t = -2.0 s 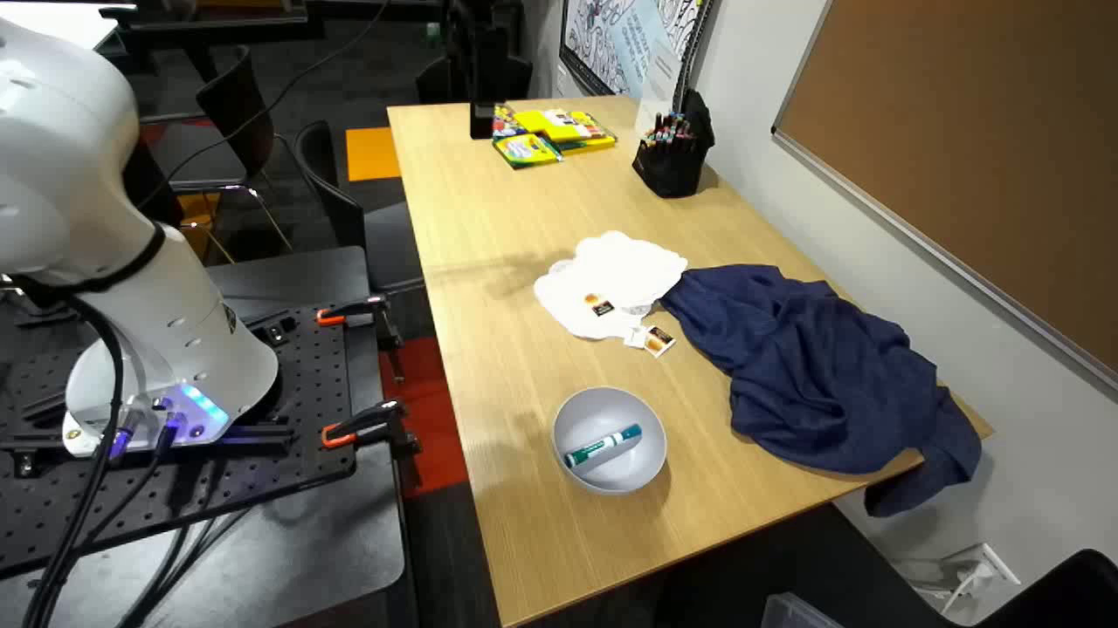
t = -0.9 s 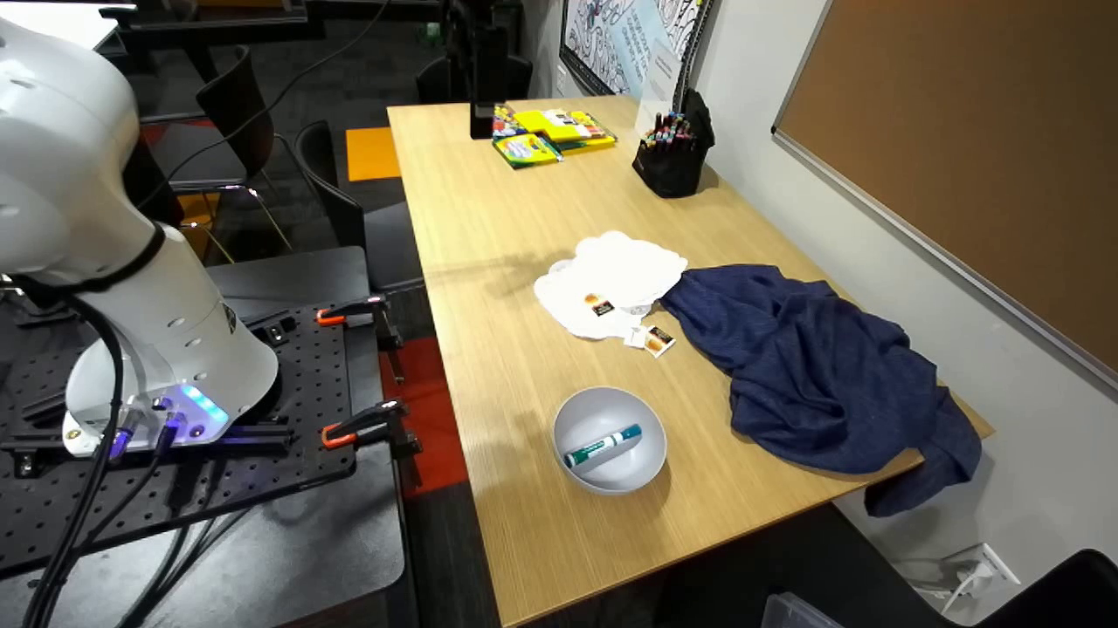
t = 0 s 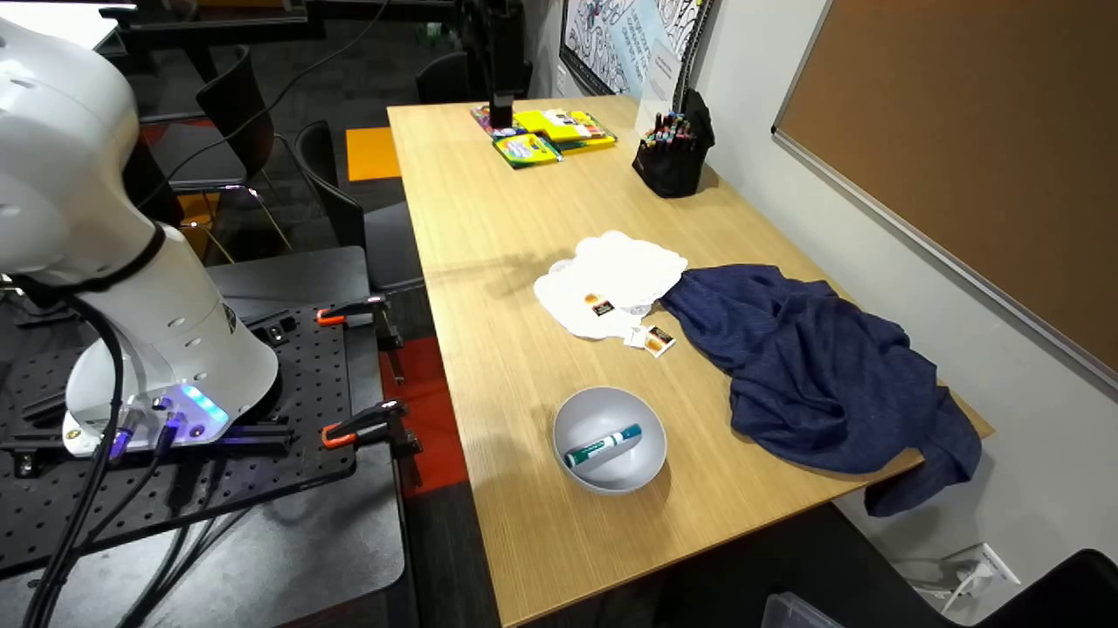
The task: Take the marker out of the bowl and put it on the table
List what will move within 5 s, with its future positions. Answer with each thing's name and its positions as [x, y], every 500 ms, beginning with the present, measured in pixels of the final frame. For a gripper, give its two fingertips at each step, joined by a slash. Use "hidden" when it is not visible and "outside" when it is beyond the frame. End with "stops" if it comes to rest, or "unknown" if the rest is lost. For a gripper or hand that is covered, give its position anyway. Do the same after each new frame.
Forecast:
gripper: [501, 125]/[479, 89] [541, 128]/[518, 97] [581, 186]/[554, 149] [629, 251]/[583, 213] [632, 274]/[586, 234] [659, 295]/[614, 255] [660, 364]/[621, 316] [662, 419]/[628, 371] [661, 423]/[627, 376] [644, 427]/[610, 382] [637, 444]/[604, 400]

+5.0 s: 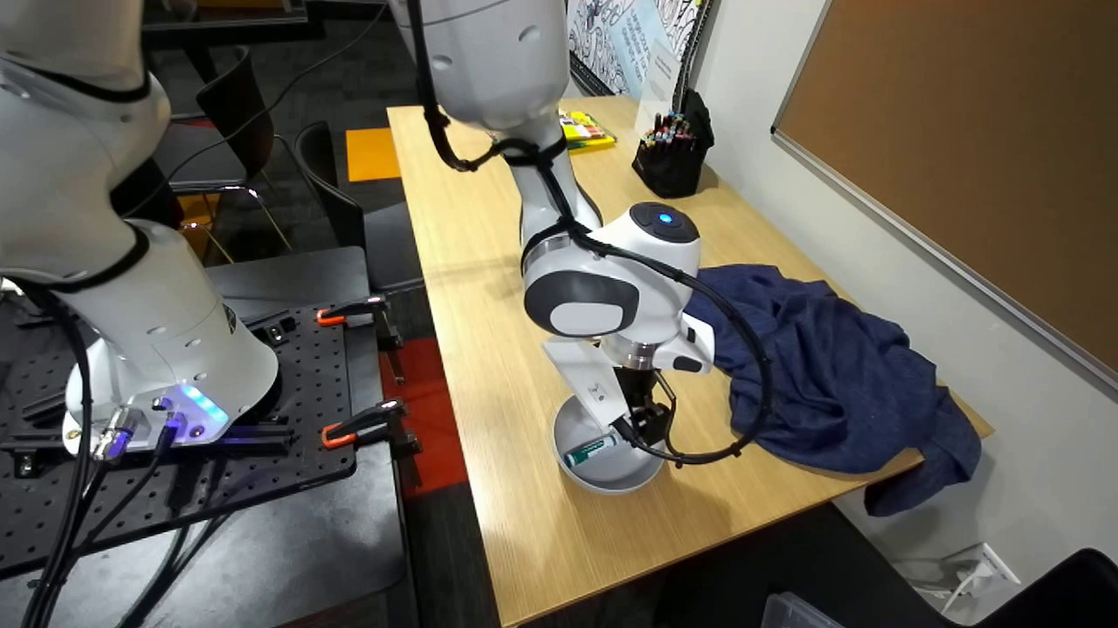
green and white marker: [603, 445] [603, 445] [603, 445] [605, 444] [609, 424] [616, 386] [625, 324] [606, 295] [600, 309] [595, 325] [597, 338]
gripper: [637, 444]/[604, 400] [639, 454]/[606, 412] [632, 459]/[610, 430] [623, 451]/[616, 442] [629, 432]/[623, 423] [646, 389]/[639, 381] [656, 323]/[648, 316] [629, 290]/[620, 286] [611, 288]/[602, 285] [606, 302]/[597, 300] [620, 307]/[588, 299]

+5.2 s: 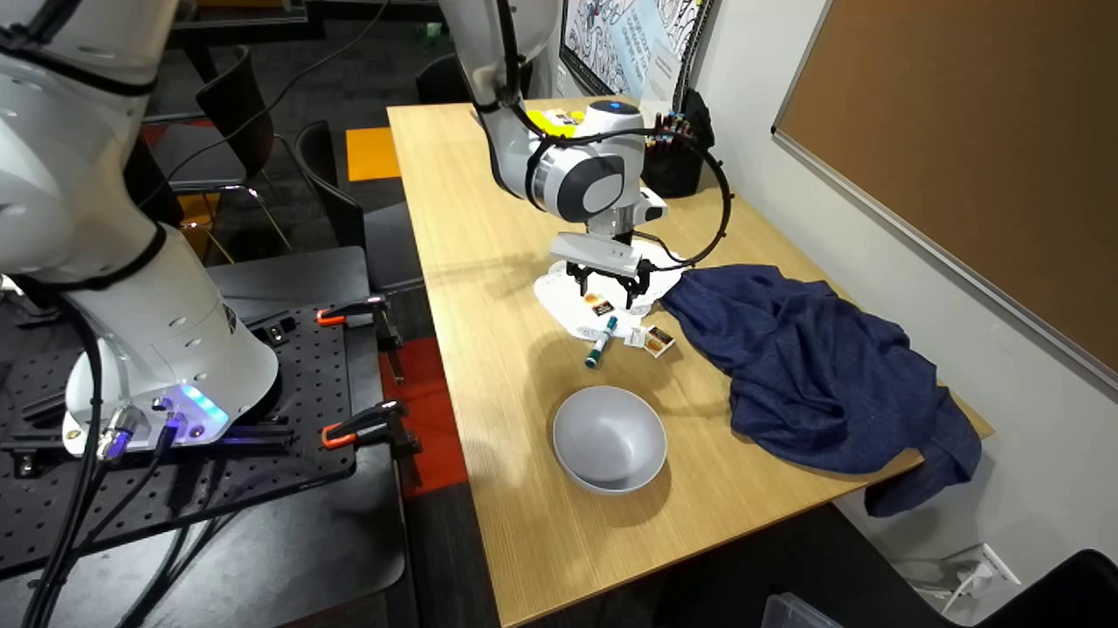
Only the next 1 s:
gripper: [628, 307]/[587, 296] [633, 296]/[588, 284] [626, 284]/[580, 272]

